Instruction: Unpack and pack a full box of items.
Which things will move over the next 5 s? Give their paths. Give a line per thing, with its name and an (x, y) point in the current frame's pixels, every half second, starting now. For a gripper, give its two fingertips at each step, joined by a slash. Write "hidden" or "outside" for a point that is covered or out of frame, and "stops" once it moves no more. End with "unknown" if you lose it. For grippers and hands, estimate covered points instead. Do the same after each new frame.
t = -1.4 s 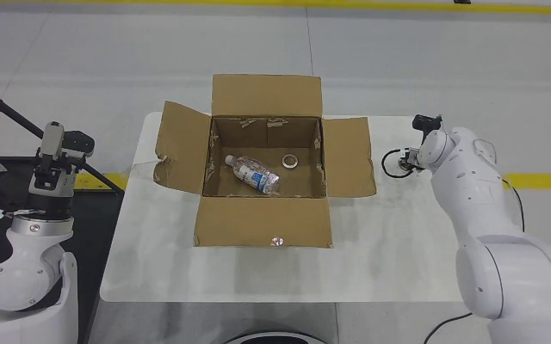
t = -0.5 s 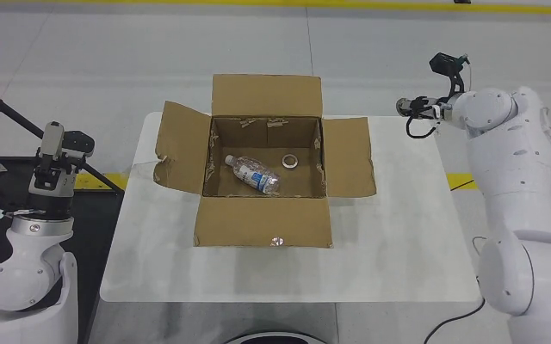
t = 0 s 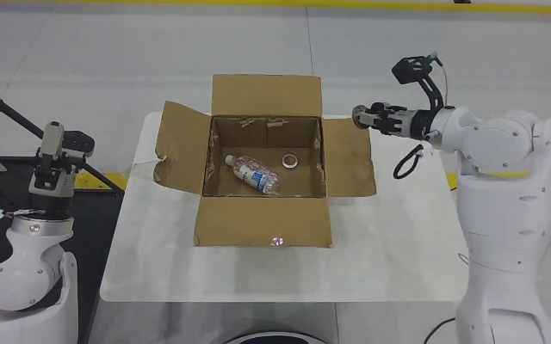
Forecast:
round metal flange: (361, 117) (332, 141) (303, 164) (291, 175) (292, 176) (292, 176) (292, 176) (292, 176) (292, 176) (292, 176) hidden
robot's left gripper: (78, 136)/(52, 126) (78, 136)/(52, 126) (77, 138)/(55, 127) (111, 161)/(110, 144) (149, 158)/(157, 146) (179, 154)/(193, 148) (209, 154)/(225, 153) (228, 164)/(248, 161) (225, 162)/(247, 159) (166, 168)/(176, 162) (191, 224)/(184, 220)
robot's right gripper: (361, 116)/(366, 115) (297, 159)/(303, 155) (289, 172)/(294, 168) (276, 181)/(304, 157) (282, 147)/(328, 126) (307, 136)/(353, 120) (367, 100)/(391, 116) (364, 136)/(389, 153) (345, 140)/(358, 158) (326, 137)/(333, 147) (287, 146)/(305, 152)

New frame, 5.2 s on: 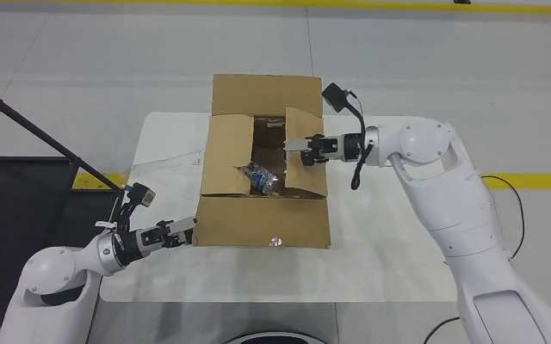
robot's left gripper: (198, 228)/(192, 220) (200, 215)/(183, 208) (191, 190)/(164, 180) (194, 165)/(166, 148) (202, 159)/(185, 138) (201, 147)/(187, 122) (213, 152)/(205, 127) (216, 154)/(212, 131) (219, 155)/(219, 133) (223, 157)/(228, 138) (200, 135)/(199, 118)
robot's right gripper: (284, 145)/(303, 154) (279, 156)/(302, 162) (288, 140)/(306, 148) (301, 113)/(316, 124) (299, 105)/(315, 117) (305, 81)/(322, 97) (309, 76)/(333, 95) (315, 67)/(321, 96) (331, 61)/(323, 90) (324, 103)/(318, 126) (309, 126)/(313, 153)

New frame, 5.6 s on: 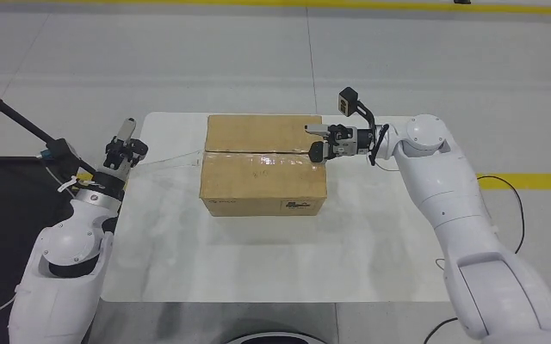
clear tape strip: (164, 164) (164, 164) (161, 162) (149, 145) (175, 138) (229, 143) (251, 144) stops
robot's left gripper: (136, 144)/(130, 120) (170, 187)/(166, 163) (184, 168)/(177, 137) (162, 137)/(155, 112) (172, 115)/(169, 94) (211, 119)/(222, 100) (215, 118)/(225, 99) (139, 140)/(126, 119) (132, 151)/(111, 131) (131, 151)/(109, 132) (140, 146)/(119, 127)
robot's right gripper: (306, 126)/(311, 154) (306, 126)/(311, 154) (306, 126)/(311, 154) (306, 126)/(311, 154) (306, 124)/(310, 152) (339, 116)/(330, 139) (312, 130)/(322, 143) (280, 136)/(309, 137) (255, 145)/(298, 127) (265, 141)/(293, 129) (271, 119)/(271, 119)

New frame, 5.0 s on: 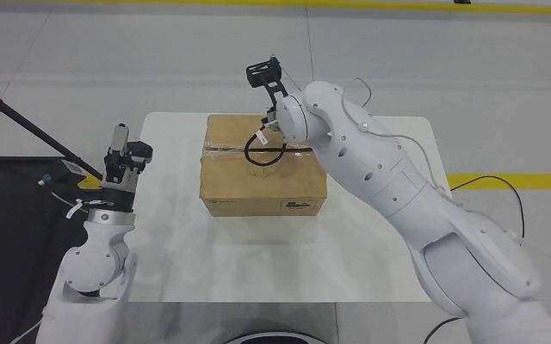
clear tape strip: (249, 144) (248, 139) (250, 141) (257, 151) (262, 157) stops
robot's left gripper: (140, 146)/(119, 127) (182, 132)/(172, 110) (221, 139)/(227, 115) (233, 147)/(243, 125) (236, 149)/(246, 126) (236, 148)/(244, 124) (235, 147)/(242, 124) (237, 147)/(245, 123) (240, 149)/(250, 126) (257, 151)/(271, 130) (277, 156)/(296, 137)
robot's right gripper: (271, 119)/(271, 119) (273, 109)/(273, 109) (282, 125)/(283, 125) (273, 135)/(302, 131) (294, 123)/(335, 125) (260, 107)/(289, 118) (260, 115)/(285, 130) (279, 133)/(304, 149) (282, 120)/(309, 140) (284, 123)/(306, 146) (314, 129)/(325, 156)

